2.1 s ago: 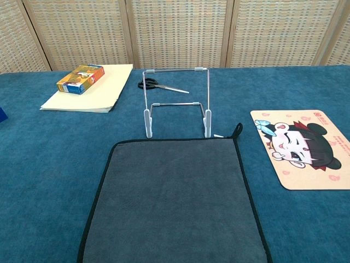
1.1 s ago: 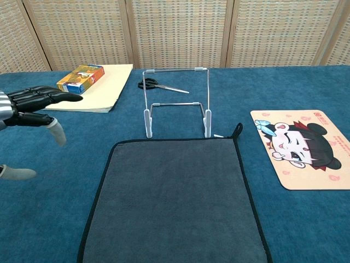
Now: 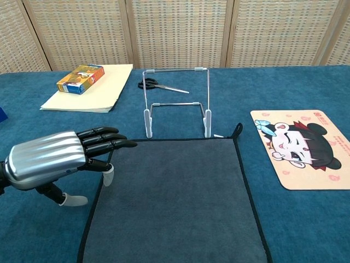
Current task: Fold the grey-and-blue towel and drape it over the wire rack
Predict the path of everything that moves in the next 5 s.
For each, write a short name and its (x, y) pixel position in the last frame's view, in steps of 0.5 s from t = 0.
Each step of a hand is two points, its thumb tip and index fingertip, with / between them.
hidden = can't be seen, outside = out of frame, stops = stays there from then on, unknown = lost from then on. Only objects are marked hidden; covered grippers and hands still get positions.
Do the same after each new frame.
grey-and-blue towel: (174, 202) (174, 202) (174, 202) (174, 202) (174, 202) (175, 201) (174, 201) (172, 201) (119, 194) (68, 183) (65, 178)
left robot hand: (86, 201)/(107, 185) (89, 198)/(107, 183) (94, 197)/(109, 184) (99, 196)/(113, 184) (103, 195)/(117, 183) (108, 186)/(119, 181) (108, 178)/(116, 179) (103, 175)/(109, 178) (56, 159)/(63, 161) (9, 147)/(14, 148) (16, 135)/(25, 135)

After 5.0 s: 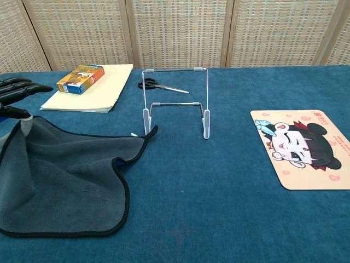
grey-and-blue towel: (65, 178) (76, 181) (85, 183) (87, 182) (87, 184) (87, 184) (87, 184) (89, 184) (91, 186) (91, 186) (89, 191)
left robot hand: (16, 135)/(25, 135) (88, 156)/(94, 159) (122, 170)/(127, 175) (120, 163)/(136, 151) (72, 156)/(110, 103) (28, 175)/(58, 152) (48, 196)/(75, 178) (64, 199)/(77, 194) (93, 217)/(131, 196) (97, 192)/(142, 143) (81, 120)/(100, 83)

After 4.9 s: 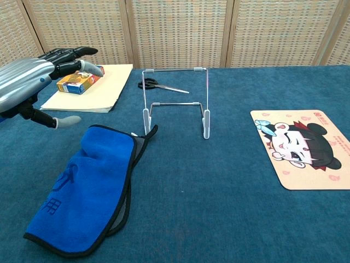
grey-and-blue towel: (89, 191) (89, 191) (89, 192) (89, 192) (89, 192) (89, 192) (88, 191) (88, 190) (90, 173) (89, 134) (95, 96)
left robot hand: (80, 119)/(102, 76) (81, 127)/(92, 110) (92, 137)/(100, 124) (94, 139)/(102, 130) (95, 139)/(102, 132) (95, 140)/(102, 132) (91, 145)/(92, 137) (90, 140)/(91, 134) (80, 106)/(81, 100) (65, 59)/(68, 53) (56, 24)/(59, 16)

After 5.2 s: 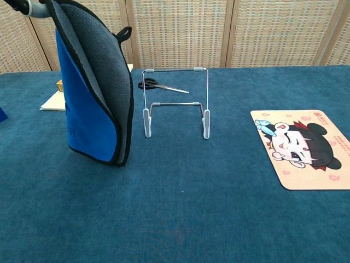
grey-and-blue towel: (97, 81) (132, 85) (171, 58) (171, 3) (177, 14) (197, 38) (187, 49) (175, 50) (171, 66) (168, 87) (170, 96)
left robot hand: (53, 10)/(56, 2) (89, 0)/(92, 0) outside outside outside outside outside outside outside (118, 95)/(132, 71) (89, 97)/(118, 40)

